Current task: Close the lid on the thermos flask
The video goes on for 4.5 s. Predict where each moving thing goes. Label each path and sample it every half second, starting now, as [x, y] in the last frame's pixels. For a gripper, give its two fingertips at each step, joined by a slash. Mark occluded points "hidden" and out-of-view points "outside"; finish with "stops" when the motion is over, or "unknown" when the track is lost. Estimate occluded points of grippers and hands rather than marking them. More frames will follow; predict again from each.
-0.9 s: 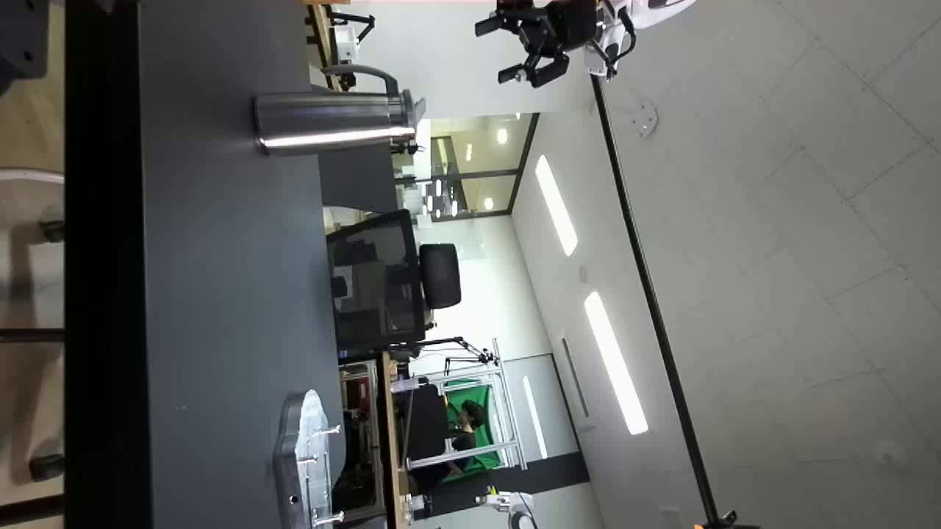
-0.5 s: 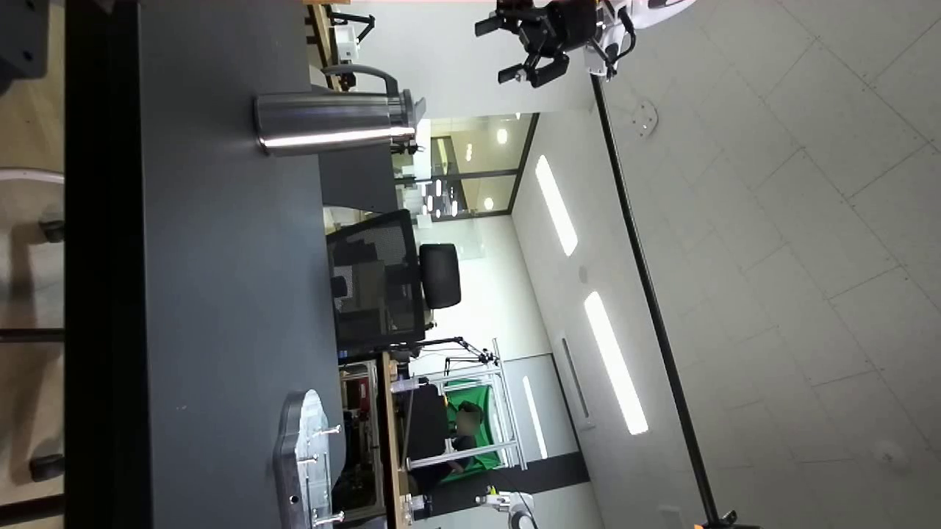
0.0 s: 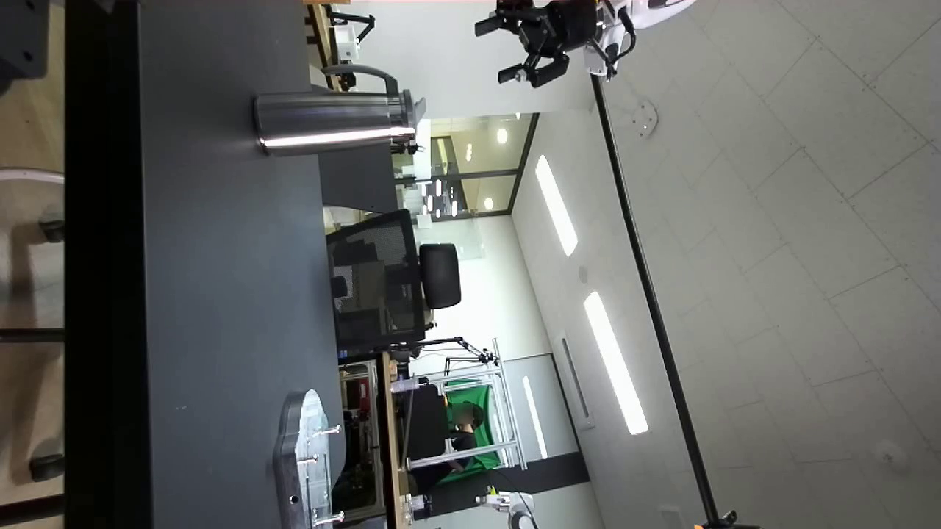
black robot gripper: [476, 29]/[500, 78] [474, 38]/[496, 85] [460, 68]/[473, 98] [445, 100]/[449, 112] [434, 109]/[435, 115] [421, 101]/[422, 106] [414, 98]/[415, 102] [419, 97]/[421, 102] [447, 89]/[451, 101] [460, 66]/[471, 97]

